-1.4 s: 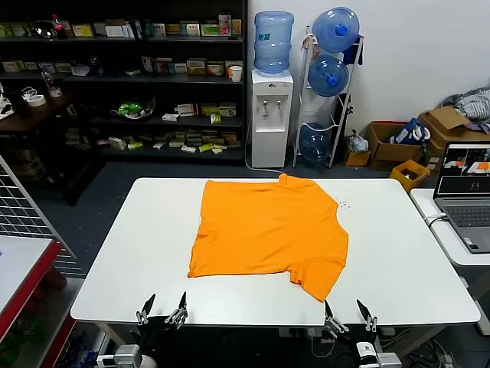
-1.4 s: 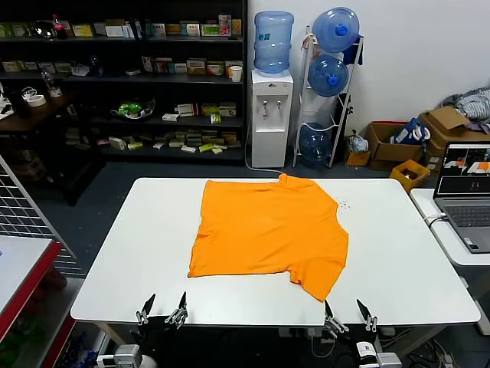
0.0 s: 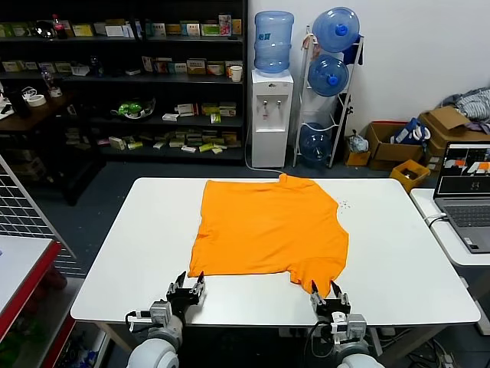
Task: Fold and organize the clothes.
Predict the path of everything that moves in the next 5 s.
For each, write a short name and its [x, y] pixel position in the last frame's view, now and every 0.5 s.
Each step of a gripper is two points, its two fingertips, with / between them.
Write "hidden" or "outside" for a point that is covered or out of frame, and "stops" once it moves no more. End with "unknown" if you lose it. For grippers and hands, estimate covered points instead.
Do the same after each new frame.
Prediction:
orange T-shirt: [271, 232] [273, 241] [275, 250] [278, 261] [277, 250] [277, 243] stops
robot's left gripper: [184, 272]/[202, 271] [195, 271]/[197, 271] [191, 274]/[193, 274] [190, 299]/[192, 299] [191, 273]/[193, 273] [195, 254]/[196, 255] [193, 249]/[200, 249] [179, 257]/[203, 258] [181, 270]/[209, 271] [183, 270]/[204, 270] [192, 270]/[197, 270]
robot's right gripper: [332, 284]/[314, 283] [327, 286]/[324, 286] [339, 298]/[337, 298] [355, 315]/[352, 314] [351, 276]/[348, 276] [337, 252]/[334, 252] [335, 239]/[327, 239] [353, 247]/[328, 250] [369, 268]/[341, 269] [359, 273]/[342, 273] [355, 275]/[352, 275]

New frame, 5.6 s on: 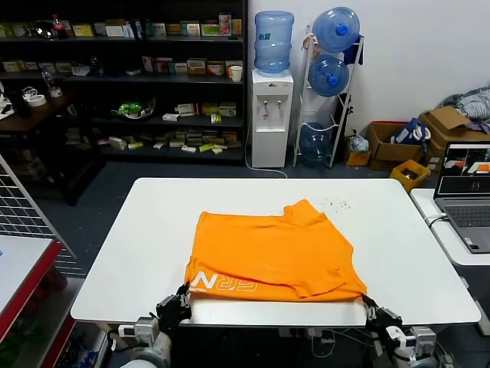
orange T-shirt: [276, 258] [277, 268] [277, 271] [277, 271] [277, 271] [277, 271] [277, 270] [276, 270] [276, 273] [276, 281] [276, 285]
robot's left gripper: [186, 278]/[188, 278] [181, 296]/[189, 296] [176, 259]/[200, 259] [187, 223]/[211, 223] [189, 220]/[211, 221] [196, 218]/[210, 219] [204, 221]/[206, 221] [203, 218]/[204, 218] [198, 223]/[200, 223] [200, 235]/[201, 235] [199, 252]/[202, 253]
robot's right gripper: [365, 298]/[363, 298] [379, 308]/[369, 308] [374, 246]/[348, 247] [336, 211]/[312, 210] [323, 214]/[300, 213] [313, 215]/[301, 215] [306, 215]/[305, 215] [309, 209]/[308, 209] [325, 218]/[323, 218] [335, 239]/[333, 239] [340, 259]/[335, 260]

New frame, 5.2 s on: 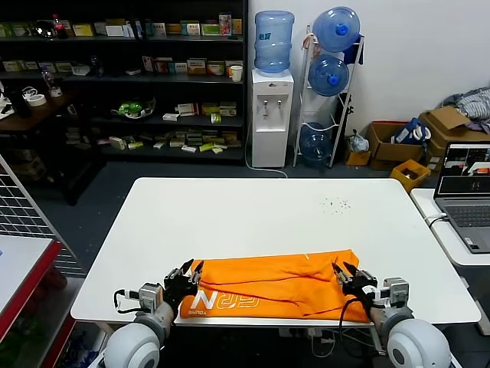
orange T-shirt: [276, 287] [276, 287] [276, 287] [274, 287] [258, 286] [203, 281] [191, 279] [197, 279] [206, 279] stops
robot's left gripper: [194, 258]/[204, 260] [183, 270]/[210, 273] [185, 274]/[207, 275] [194, 277]/[200, 277] [190, 273]/[192, 273] [131, 259]/[133, 259] [98, 248]/[100, 248] [179, 261]/[181, 260] [219, 260]/[221, 259] [224, 256]/[234, 254] [173, 262]/[197, 255]
robot's right gripper: [345, 264]/[334, 265] [361, 271]/[332, 272] [363, 273]/[333, 273] [362, 274]/[333, 274] [362, 270]/[332, 269] [356, 265]/[327, 264] [358, 265]/[328, 264] [359, 274]/[329, 272] [356, 277]/[327, 274] [355, 277]/[326, 274] [352, 276]/[323, 273]

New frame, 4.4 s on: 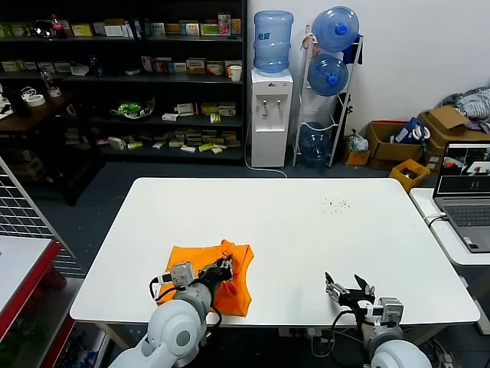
orange T-shirt: [207, 279] [207, 279] [207, 279] [207, 279] [207, 279] [208, 279] [174, 271] [141, 263] [142, 258] [198, 260] [253, 262]
robot's left gripper: [226, 257]/[233, 255] [188, 259]/[210, 253] [152, 266]/[178, 261] [158, 267]/[183, 263] [169, 266]/[181, 265] [175, 264]/[177, 264] [164, 245]/[166, 245] [121, 228]/[123, 229] [102, 227]/[104, 227] [216, 243]/[218, 242] [291, 243]/[293, 243]

